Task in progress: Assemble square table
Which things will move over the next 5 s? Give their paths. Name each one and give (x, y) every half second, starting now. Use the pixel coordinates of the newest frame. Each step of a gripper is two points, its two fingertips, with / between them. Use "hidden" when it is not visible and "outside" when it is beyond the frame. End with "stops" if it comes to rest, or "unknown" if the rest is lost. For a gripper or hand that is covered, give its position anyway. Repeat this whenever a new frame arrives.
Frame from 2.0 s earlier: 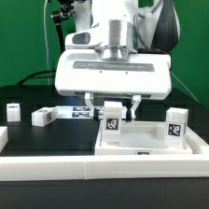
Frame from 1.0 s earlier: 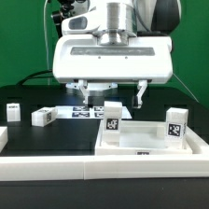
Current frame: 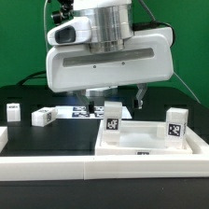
white square tabletop: (143, 140) (143, 140) (144, 140) (144, 140) (137, 138) (125, 137) (120, 137) stops
white table leg with tags: (112, 124) (112, 124) (113, 124) (113, 124) (115, 124) (125, 125) (131, 126) (134, 126) stops
white table leg with tags: (176, 129) (176, 129) (179, 127) (179, 127) (177, 123) (166, 117) (161, 114) stops
gripper: (94, 113)/(132, 109) (93, 114)/(132, 110) (103, 115)/(121, 113) (103, 114)/(120, 113) (106, 115)/(122, 116) (117, 114)/(128, 117) (125, 114)/(132, 118) (118, 114)/(143, 120) (113, 116)/(148, 118) (109, 118)/(148, 116) (114, 118)/(145, 116)

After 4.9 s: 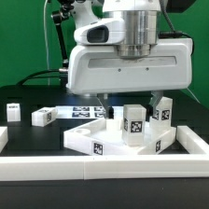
white square tabletop: (120, 137) (119, 136) (119, 137) (117, 139) (121, 141) (127, 141) (127, 141) (127, 141) (127, 141) (128, 141) (129, 141)
white table leg with tags: (134, 126) (131, 125) (130, 125) (142, 126) (156, 125) (163, 126) (166, 126) (166, 126) (166, 126) (166, 126) (168, 126)
white table leg with tags: (161, 114) (160, 114) (160, 114) (145, 111) (137, 111) (141, 111) stops
gripper: (111, 118)/(148, 116) (121, 117)/(138, 117) (123, 117)/(140, 117) (136, 117)/(150, 119) (153, 116)/(161, 120) (161, 116)/(165, 120) (158, 114)/(172, 122) (155, 116)/(185, 121) (150, 117)/(187, 118) (148, 117)/(186, 116) (159, 117)/(176, 117)

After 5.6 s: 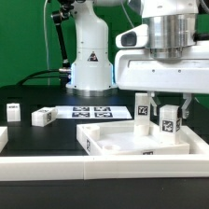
white square tabletop: (131, 140) (143, 139) (147, 137) stops
white table leg with tags: (170, 125) (181, 125) (183, 124) (182, 125) stops
white table leg with tags: (142, 110) (158, 110) (163, 109) stops
gripper: (165, 115)/(181, 117) (178, 114)/(188, 117) (183, 114)/(188, 118) (177, 113)/(192, 121) (174, 114)/(201, 120) (169, 115)/(204, 119) (165, 117)/(203, 117) (164, 118)/(200, 116) (171, 118)/(190, 116) (173, 117)/(189, 117) (174, 117)/(190, 117)

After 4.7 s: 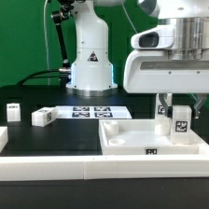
white square tabletop: (147, 137) (147, 137) (147, 137) (147, 137) (147, 137) (147, 137) (147, 137) (147, 137) (147, 137) (142, 136) (137, 135)
white table leg with tags: (181, 125) (181, 125) (181, 125) (182, 125) (182, 125) (182, 125) (182, 125) (181, 125) (181, 125) (174, 125) (168, 125)
gripper: (173, 117)/(190, 117) (175, 117)/(191, 118) (179, 116)/(191, 118) (182, 116)/(189, 119) (176, 114)/(197, 121) (170, 115)/(202, 120) (165, 117)/(203, 118) (164, 119)/(200, 116) (172, 118)/(190, 117) (173, 118)/(190, 117) (164, 116)/(180, 118)

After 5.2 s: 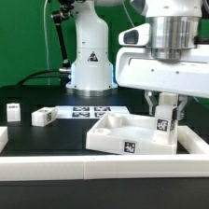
white square tabletop: (135, 134) (131, 130) (132, 134) stops
white table leg with tags: (165, 124) (153, 123) (157, 124) stops
gripper: (160, 115)/(176, 118) (151, 113)/(164, 117) (147, 111)/(176, 118) (140, 100)/(173, 106) (130, 92)/(164, 95) (120, 91)/(154, 93) (85, 99)/(117, 101) (82, 103)/(113, 106) (82, 116)/(112, 120) (83, 127)/(112, 132) (91, 129)/(102, 130)

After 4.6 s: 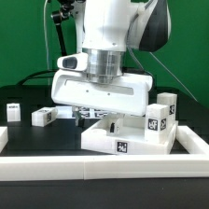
white square tabletop: (132, 134) (131, 134) (131, 133) (131, 133) (133, 130) (129, 127) (126, 126) (121, 127) (106, 127) (117, 131) (129, 134)
white table leg with tags: (157, 124) (156, 124) (160, 122) (160, 122) (164, 118) (163, 112) (164, 109) (156, 106) (136, 104) (144, 105) (152, 107)
white table leg with tags: (166, 109) (166, 109) (163, 107) (163, 107) (155, 104) (139, 100) (129, 97) hidden (88, 100) (95, 103) (102, 105)
gripper: (82, 127)/(112, 132) (94, 129)/(99, 130) (95, 129)/(98, 130) (95, 129)/(98, 130) (94, 129)/(97, 129) (92, 129)/(95, 129) (96, 130)/(99, 129) (109, 136)/(111, 135) (106, 137)/(106, 136) (132, 143)/(131, 142) (133, 145)/(133, 144)

